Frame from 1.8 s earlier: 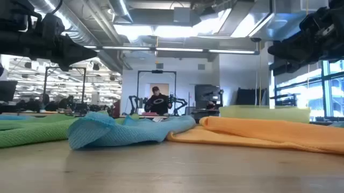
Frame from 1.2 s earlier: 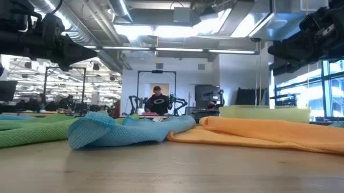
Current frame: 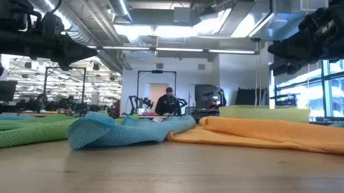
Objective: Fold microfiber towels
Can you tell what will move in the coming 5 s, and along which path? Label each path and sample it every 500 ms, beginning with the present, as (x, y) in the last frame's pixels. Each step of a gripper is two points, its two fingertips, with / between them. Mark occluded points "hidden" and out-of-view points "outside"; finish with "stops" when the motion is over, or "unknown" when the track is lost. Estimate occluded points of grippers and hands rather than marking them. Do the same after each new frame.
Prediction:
green microfiber towel: (42, 129) (42, 129) (42, 129) (42, 129) (42, 129) (42, 129) (42, 129) (42, 129) (46, 126) (54, 123) (75, 123)
robot's left gripper: (97, 54)/(97, 54) (97, 45)/(97, 45) (102, 17)/(102, 17) (137, 60)/(136, 60) (99, 95)/(97, 90) (79, 100)/(67, 95) (73, 117)/(57, 115) (73, 121)/(63, 120) (72, 110)/(72, 110) (134, 67)/(134, 67) (184, 61)/(184, 61)
robot's right gripper: (268, 49)/(268, 50) (268, 43)/(267, 45) (254, 42)/(251, 51) (247, 67)/(245, 70) (249, 67)/(246, 69) (253, 84)/(249, 87) (249, 79)/(246, 82) (249, 79)/(246, 82) (250, 76)/(246, 80) (247, 49)/(244, 54) (252, 39)/(248, 45)

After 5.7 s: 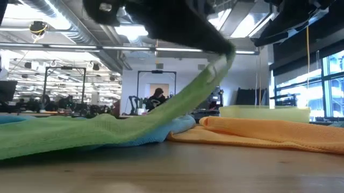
green microfiber towel: (105, 123) (132, 107) (125, 143) (125, 143) (123, 143) (122, 143) (121, 144) (117, 146) (117, 146) (118, 140) (118, 116)
robot's left gripper: (230, 48)/(230, 48) (254, 20)/(254, 20) (255, 28)/(255, 23) (57, 79)/outside outside outside outside outside outside outside outside
robot's right gripper: (262, 38)/(255, 46) (259, 56)/(251, 61) (266, 47)/(253, 54) (292, 61)/(266, 64) (300, 63)/(271, 67) (294, 101)/(263, 95) (330, 91)/(278, 90) (329, 152)/(274, 130) (310, 157)/(302, 153) (280, 135)/(279, 135) (242, 71)/(242, 71)

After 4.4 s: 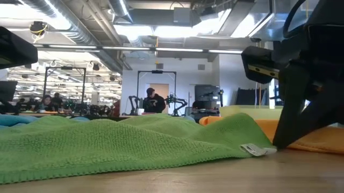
green microfiber towel: (117, 145) (121, 119) (109, 104) (113, 110) (107, 116) (97, 122) (94, 124) stops
robot's left gripper: outside outside (54, 69)/(54, 69) (51, 93)/(51, 93) (54, 98)/(54, 98) (52, 109)/(51, 110) (58, 82)/(57, 88) (30, 68)/(24, 70) outside outside outside
robot's right gripper: (281, 146)/(280, 145) (260, 73)/(260, 73) (189, 70)/(189, 70) (174, 80)/(174, 80) (170, 89)/(170, 89) (172, 97)/(172, 95) (176, 78)/(174, 77) (131, 69)/(131, 69) (31, 79)/(45, 81) outside/(19, 123) outside/(13, 135)

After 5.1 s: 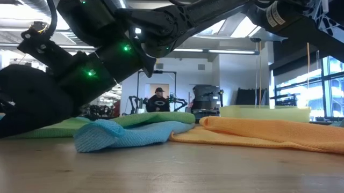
green microfiber towel: (92, 125) (87, 128) (88, 128) (93, 129) (86, 131) (82, 132) (84, 131) (87, 124) (87, 113) (86, 107) (88, 105)
blue microfiber towel: (128, 135) (135, 136) (143, 137) (158, 134) (164, 135) (166, 136) (167, 136) (166, 136) (163, 136) stops
robot's left gripper: outside outside outside outside outside (1, 112)/outside (4, 111)/outside (8, 108)/outside (6, 112)/outside (25, 128)/outside (30, 129)/(9, 139)
robot's right gripper: outside/(7, 137) outside/(2, 159) (60, 150)/(61, 150) (98, 152)/(98, 154) (131, 81)/(119, 92) (97, 126)/(82, 104) (109, 159)/(102, 149) (101, 101)/(101, 101) (101, 71)/(101, 71) (109, 62)/(109, 62) (121, 66)/(121, 65)

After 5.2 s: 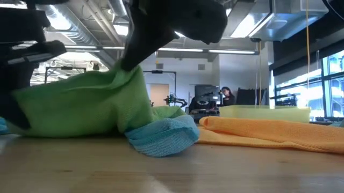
green microfiber towel: (89, 105) (109, 70) (136, 59) (147, 64) (143, 63) (135, 65) (127, 57) (121, 56) (112, 80) (120, 106) (127, 114)
blue microfiber towel: (163, 136) (162, 135) (162, 135) (161, 135) (161, 135) (161, 135) (160, 136) (158, 136) (157, 139) (158, 139) (155, 138)
robot's left gripper: (28, 126)/(27, 127) (50, 60)/(50, 60) (113, 21)/(113, 21) (124, 21)/(124, 21) (120, 27)/(120, 27) (84, 36)/(84, 36) (67, 26)/(67, 26) (30, 12)/(30, 12) (17, 65)/(17, 65) (99, 87)/(99, 87) (106, 114)/(106, 114)
robot's right gripper: (128, 69)/(128, 68) (155, 19)/(155, 19) outside (185, 20)/(185, 20) (187, 19)/(187, 19) (209, 10)/(209, 10) outside outside (214, 48)/(214, 48) (201, 92)/(201, 91) (196, 102)/(196, 101)

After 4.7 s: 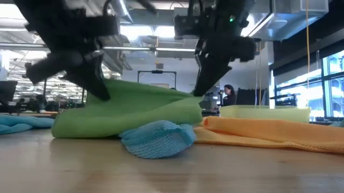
green microfiber towel: (126, 112) (127, 115) (128, 118) (128, 120) stops
blue microfiber towel: (158, 139) (153, 138) (149, 137) (148, 137) (148, 137) (148, 137) (147, 135) (146, 132) (146, 136) stops
robot's left gripper: (104, 101)/(104, 101) (110, 114)/(110, 114) (119, 108)/(119, 114) (117, 95)/(116, 101) (85, 68)/(78, 72) (69, 57)/(60, 59) (58, 53)/(47, 54) (58, 54)/(47, 54) (58, 54)/(47, 54) (57, 54)/(46, 55) (55, 54)/(43, 54)
robot's right gripper: (200, 99)/(200, 99) (194, 104)/(194, 103) (198, 105)/(197, 102) (193, 65)/(186, 67) (139, 82)/(139, 75) (129, 137)/(132, 118) (135, 126)/(137, 117) (135, 123)/(135, 121) (127, 111)/(128, 106) (110, 114)/(116, 108) (110, 135)/(119, 121)

